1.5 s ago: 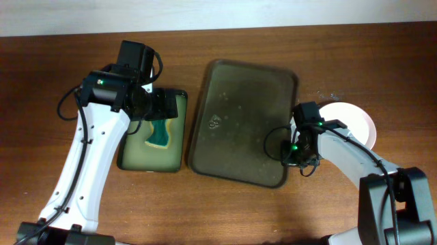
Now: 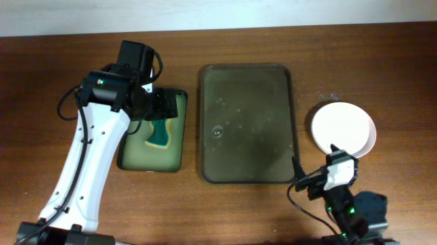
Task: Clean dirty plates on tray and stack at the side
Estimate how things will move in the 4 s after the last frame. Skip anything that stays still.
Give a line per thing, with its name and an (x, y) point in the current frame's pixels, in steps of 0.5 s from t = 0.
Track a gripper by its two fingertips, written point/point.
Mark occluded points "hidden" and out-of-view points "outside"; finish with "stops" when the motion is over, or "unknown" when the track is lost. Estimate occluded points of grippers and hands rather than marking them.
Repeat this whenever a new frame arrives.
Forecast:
robot's left gripper: (133, 112)/(170, 107) (133, 112)/(170, 107) (108, 105)/(149, 97) (94, 157)/(130, 147) (97, 162)/(132, 152) stops

